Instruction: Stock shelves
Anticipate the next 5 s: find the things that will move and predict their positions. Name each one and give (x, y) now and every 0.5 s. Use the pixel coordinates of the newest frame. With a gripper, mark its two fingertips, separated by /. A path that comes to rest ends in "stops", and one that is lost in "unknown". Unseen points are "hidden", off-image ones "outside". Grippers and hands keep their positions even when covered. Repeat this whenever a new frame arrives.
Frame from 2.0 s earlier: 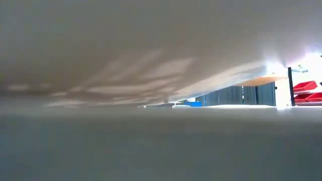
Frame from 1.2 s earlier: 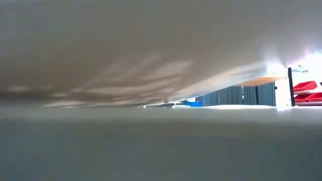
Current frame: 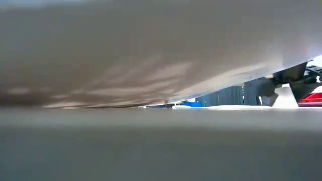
succulent in white pot: (286, 95) (289, 99) (288, 102) (288, 102) (288, 102) (280, 102) (279, 103) (279, 103) (279, 103) (279, 103) hidden
dark paperback with yellow title: (151, 111) (151, 111) (151, 111) (151, 111) (151, 111) (151, 111) (151, 111) (151, 111) (153, 111) (160, 110) (159, 113)
right gripper: (269, 106)/(298, 102) (274, 100)/(300, 93) (274, 89)/(296, 80) (278, 82)/(302, 72) (272, 104)/(296, 105) (266, 106)/(287, 108) (259, 91)/(280, 94) (260, 75)/(281, 78) (286, 83)/(308, 84) (294, 118)/(312, 113) outside

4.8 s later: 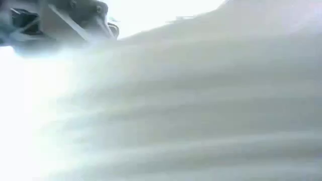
dark paperback with yellow title: (164, 108) (153, 121) (174, 123) (132, 107) (90, 115) (97, 116) (103, 113) (113, 86) (124, 45) (117, 52) (117, 63)
teal Acadia notebook: hidden hidden (143, 161) (141, 149) (133, 143) (137, 143) (143, 143) stops
left gripper: (113, 63)/(86, 90) (38, 101)/(23, 126) (46, 136)/(31, 147) (70, 115)/(49, 131) (67, 104)/(50, 124) (69, 108)/(51, 126) (86, 106)/(66, 124) (100, 66)/(85, 80) (110, 20)/(99, 26) (109, 34)/(101, 37) (115, 54)/(110, 55)
right gripper: outside (206, 121)/(234, 115) (198, 123)/(228, 115) (192, 125)/(222, 116) (198, 123)/(225, 114) (205, 124)/(229, 114) (208, 122)/(232, 114) (212, 122)/(234, 114) (209, 120)/(231, 113) (205, 117)/(228, 112) (203, 115)/(225, 112)

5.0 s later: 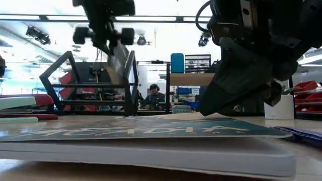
dark paperback with yellow title: (117, 63) (122, 74) (123, 78) (123, 76) (123, 75) (123, 75) (123, 75) (123, 75) (123, 75) hidden hidden
teal Acadia notebook: (143, 143) (143, 143) (143, 143) (143, 143) (143, 143) (143, 143) (137, 142) (126, 141) (115, 140) (133, 100) (156, 99)
dark grey illustrated notebook: hidden hidden hidden hidden hidden hidden hidden hidden (138, 142) (163, 136) (185, 139)
left gripper: (115, 54)/(110, 55) (119, 64)/(115, 64) (124, 70)/(118, 69) (126, 65)/(117, 64) (133, 36)/(124, 38) (128, 14)/(117, 24) (119, 35)/(105, 48) (115, 73)/(97, 83) (111, 112)/(90, 119) (121, 100)/(102, 114) (121, 108)/(100, 117)
right gripper: (203, 115)/(225, 112) (203, 115)/(225, 112) (202, 114)/(224, 112) (201, 113)/(223, 111) (199, 106)/(220, 107) (241, 118)/(266, 116) (258, 134)/(284, 126) (238, 140)/(262, 132) (219, 147)/(241, 137) (239, 155)/(257, 142) (281, 165)/(292, 147)

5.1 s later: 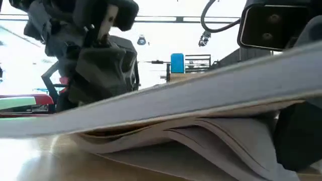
teal Acadia notebook: (161, 101) (164, 73) (171, 68) (103, 118) (98, 133) (111, 146) (122, 116) (134, 87) (137, 75) (134, 75) (125, 92)
dark grey illustrated notebook: (189, 140) (186, 128) (153, 93) (141, 118) (128, 136) (128, 144) stops
left gripper: (121, 111)/(98, 118) (126, 75)/(108, 93) (159, 23)/(138, 38) (118, 87)/(98, 96) (93, 105)/(77, 109) (65, 124)/(55, 117) (83, 104)/(71, 106) (101, 83)/(87, 95) (111, 76)/(95, 91) (115, 78)/(98, 93) (116, 89)/(99, 101)
right gripper: (289, 167)/(299, 148) (276, 165)/(289, 148) (244, 155)/(259, 143) (242, 153)/(258, 142) (241, 153)/(258, 142) (241, 153)/(258, 142) (237, 152)/(254, 142) (234, 150)/(250, 141) (236, 150)/(252, 141) (243, 151)/(256, 141) (236, 149)/(249, 141)

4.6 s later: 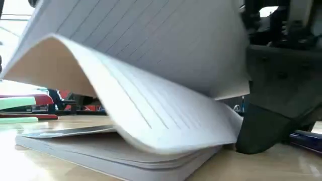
teal Acadia notebook: (133, 75) (123, 96) (113, 116) (103, 137) (106, 131) (103, 120) (111, 118) (140, 121) (166, 91) (176, 83) (173, 79)
dark grey illustrated notebook: (126, 146) (127, 145) (128, 144) (130, 144) (136, 140) (138, 135) (139, 134) (161, 136) (167, 133) (168, 131) (185, 132)
left gripper: (116, 78)/(98, 93) (116, 92)/(100, 104) (116, 105)/(101, 114) (117, 119)/(103, 125) (115, 117)/(105, 121) (96, 114)/(88, 117) (89, 118)/(78, 120) (126, 109)/(111, 116) (164, 60)/(147, 81) (169, 58)/(153, 74) (146, 73)/(133, 73)
right gripper: (244, 151)/(257, 141) (234, 149)/(247, 140) (224, 146)/(238, 140) (213, 144)/(229, 140) (207, 141)/(222, 138) (184, 122)/(203, 120) (177, 110)/(200, 108) (211, 130)/(224, 124) (209, 131)/(222, 126) (206, 131)/(219, 127) (223, 86)/(236, 82)

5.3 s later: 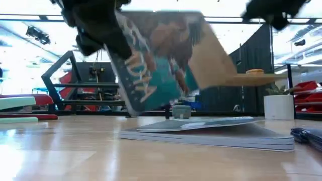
teal Acadia notebook: (169, 58) (174, 18) hidden hidden (226, 0) (218, 0) (196, 0) (144, 0) (111, 20) (111, 64) (117, 75)
left gripper: (130, 58)/(117, 53) (135, 16)/(121, 14) (136, 0)/(123, 0) (140, 0)/(129, 0) (144, 0)/(134, 0) (152, 0)/(142, 0) (161, 0)/(151, 0) outside outside (115, 52)/(109, 53) (121, 65)/(115, 66)
right gripper: (242, 18)/(257, 13) (258, 27)/(256, 60) (201, 0)/(211, 4) (219, 0)/(224, 4) (237, 0)/(236, 5) (245, 0)/(242, 7) (244, 6)/(240, 18) (234, 33)/(231, 59) (237, 60)/(235, 87) (243, 62)/(241, 91) (257, 43)/(240, 79)

